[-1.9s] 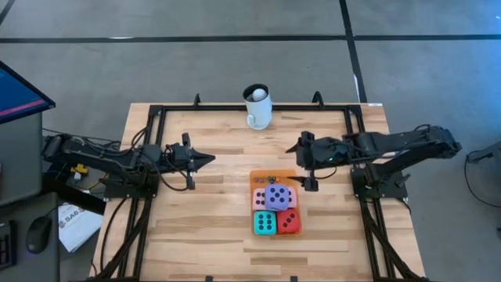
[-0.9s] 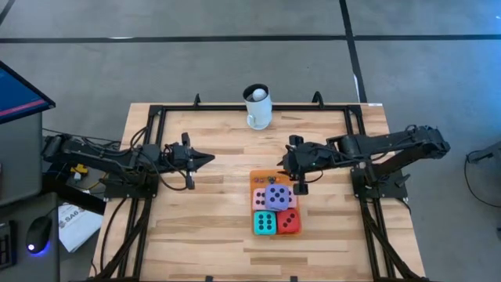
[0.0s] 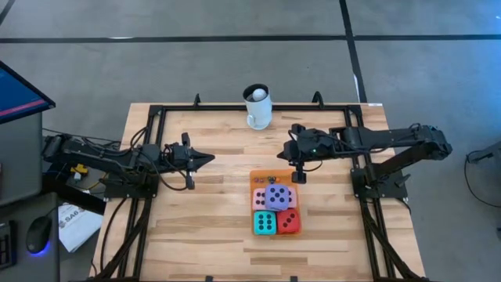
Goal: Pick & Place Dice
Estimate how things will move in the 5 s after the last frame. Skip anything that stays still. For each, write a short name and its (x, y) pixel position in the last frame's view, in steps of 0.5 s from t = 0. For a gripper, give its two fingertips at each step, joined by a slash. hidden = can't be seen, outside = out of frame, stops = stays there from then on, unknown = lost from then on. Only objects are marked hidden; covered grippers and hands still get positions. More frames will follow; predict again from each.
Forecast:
robot's left gripper: (215, 156)/(215, 156) (215, 156)/(215, 156) (214, 155)/(214, 155) (210, 153)/(210, 153) (210, 154)/(210, 154) (209, 151)/(209, 151) (196, 137)/(196, 137) (185, 136)/(185, 136) (181, 138)/(181, 138) (178, 134)/(178, 134) (192, 155)/(192, 155)
robot's right gripper: (278, 156)/(278, 156) (283, 156)/(283, 156) (281, 154)/(281, 154) (277, 150)/(277, 150) (279, 143)/(279, 142) (281, 146)/(281, 145) (295, 137)/(295, 137) (303, 135)/(304, 135) (315, 132)/(315, 132) (323, 133)/(323, 132) (333, 136)/(333, 136)

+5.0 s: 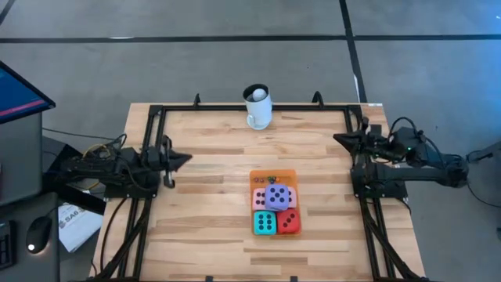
robot's right gripper: (333, 136)/(333, 136) (337, 140)/(337, 140) (343, 138)/(343, 137) (341, 136)/(341, 135) (326, 143)/(326, 143) (318, 149)/(318, 149) stops

